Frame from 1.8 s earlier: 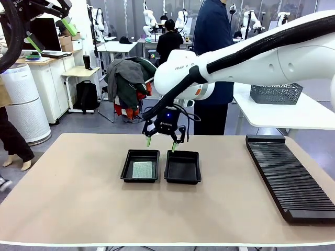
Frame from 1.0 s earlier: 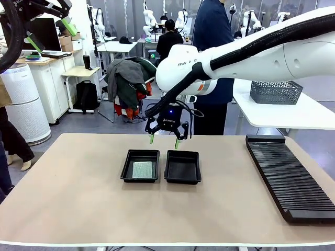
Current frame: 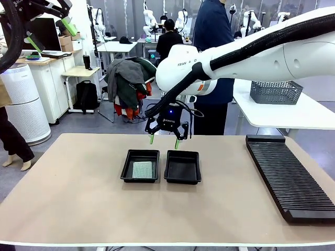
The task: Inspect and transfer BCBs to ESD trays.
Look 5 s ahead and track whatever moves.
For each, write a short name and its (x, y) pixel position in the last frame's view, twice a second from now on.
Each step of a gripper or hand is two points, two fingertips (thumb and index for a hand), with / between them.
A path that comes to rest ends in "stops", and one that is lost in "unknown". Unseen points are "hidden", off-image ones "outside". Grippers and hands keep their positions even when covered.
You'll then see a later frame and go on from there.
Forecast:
green circuit board: hidden hidden hidden hidden hidden hidden hidden hidden (272, 105) (278, 146) (277, 155)
hand on the right: outside outside outside outside outside outside outside (247, 73)/(250, 75) (276, 99)/(280, 102) (282, 139)/(285, 142) (280, 150)/(284, 154)
robot's left gripper: (75, 36)/(45, 50) (75, 36)/(45, 50) (77, 40)/(47, 53) (94, 81)/(66, 90) (115, 110)/(89, 115) (124, 131)/(99, 134) (130, 137)/(107, 138) (132, 147)/(111, 145) (133, 157)/(112, 156) (133, 162)/(113, 160) (133, 161)/(113, 159)
robot's right gripper: (175, 148)/(152, 143) (175, 148)/(152, 143) (175, 147)/(152, 143) (177, 141)/(155, 134) (181, 143)/(159, 134) stops

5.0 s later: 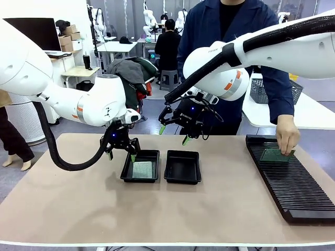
black plastic tray: (140, 166) (140, 166) (140, 166) (140, 166) (140, 166) (140, 166) (140, 166) (139, 166) (139, 166) (138, 165) (131, 163)
green circuit board: (142, 170) (142, 170) (142, 170) (142, 170) (142, 170) (142, 170) (141, 170) (141, 169) (140, 169) (139, 169) (134, 168)
hand on the left: outside outside outside outside (269, 70)/(268, 74) (276, 77)/(274, 82) (275, 91)/(278, 96) (281, 86)/(282, 90) outside outside outside
hand on the right: (280, 150)/(284, 154) (261, 125)/(266, 128) (246, 107)/(250, 110) outside outside outside outside outside outside outside outside
robot's left gripper: (133, 161)/(113, 159) (133, 164)/(112, 162) (134, 167)/(114, 166) (133, 167)/(117, 167) (131, 168)/(119, 168) (128, 167)/(123, 168) (126, 167)/(125, 168) (126, 167)/(125, 167) (126, 167)/(125, 167) (126, 167)/(125, 167) (121, 164)/(120, 164)

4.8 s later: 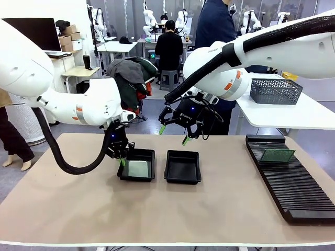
black plastic tray: (137, 165) (124, 161) (104, 160) (78, 163) (64, 167) (64, 170) stops
green circuit board: (138, 169) (127, 166) (109, 165) (82, 168) (69, 172) (69, 174) stops
hand on the left: outside outside (262, 67)/(261, 72) (266, 66)/(264, 70) (271, 67)/(269, 71) (274, 68)/(271, 71) (274, 68)/(271, 71) (274, 68)/(271, 71) outside outside outside
robot's left gripper: (124, 165)/(123, 165) (115, 162)/(114, 162) (95, 161)/(94, 161) (65, 164)/(65, 164) (52, 169)/(51, 169) (52, 171)/(51, 171) (54, 171)/(54, 171) (54, 171)/(54, 171) (58, 169)/(50, 172) (57, 165)/(41, 170) (56, 159)/(34, 162)

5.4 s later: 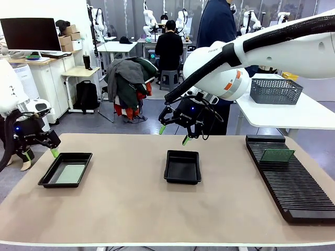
hand on the left: outside outside outside outside (226, 103)/(223, 106) (213, 108)/(210, 112) (205, 113)/(202, 117) (216, 114)/(214, 118) (223, 116)/(220, 120) stops
robot's right gripper: (182, 144)/(161, 133) (182, 144)/(161, 133) (182, 144)/(161, 133) (182, 144)/(161, 133) (182, 144)/(161, 133) (195, 137)/(173, 129) (262, 117)/(244, 120) (306, 100)/(305, 113) (319, 95)/(331, 110) (324, 89)/outside (324, 89)/outside

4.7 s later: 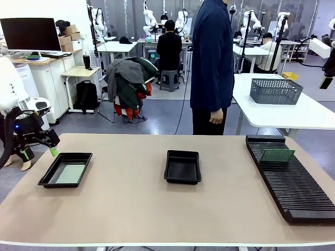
hand on the left: (223, 119)/(220, 123) (222, 116)/(220, 120) (221, 114)/(219, 117) (221, 111)/(218, 115) (221, 110)/(219, 114) (221, 110)/(219, 114) (221, 111)/(218, 115) (222, 113)/(219, 117) (224, 117)/(221, 121) (224, 120)/(222, 124) (225, 122)/(222, 125)
robot's right gripper: (324, 89)/outside (324, 89)/outside (312, 100)/(326, 116) (299, 119)/(309, 135) (289, 132)/(298, 148) (283, 140)/(292, 155) (279, 144)/(288, 158) (276, 145)/(285, 159) (275, 145)/(283, 159) (275, 145)/(283, 159) (275, 149)/(281, 159)

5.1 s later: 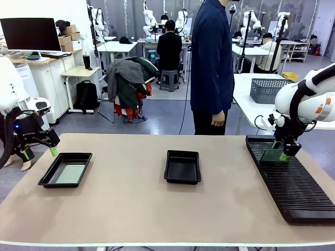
green circuit board: (277, 156) (277, 156) (277, 155) (276, 155) (276, 155) (283, 144) (295, 126) (306, 107) (320, 86) (328, 74) (328, 74)
hand on the left: (225, 122)/(222, 125) (225, 122)/(222, 125) (225, 122)/(222, 125) (224, 121)/(221, 125) (223, 120)/(220, 124) (222, 118)/(219, 122) (222, 115)/(219, 119) (221, 112)/(219, 116) (220, 111)/(217, 115) stops
robot's right gripper: (276, 150)/(281, 159) (277, 152)/(280, 159) (279, 154)/(281, 157) (280, 156)/(280, 156) (280, 156)/(280, 156) (280, 155)/(280, 156) (291, 138)/(291, 138) (315, 103)/(316, 103) (334, 77)/outside outside outside

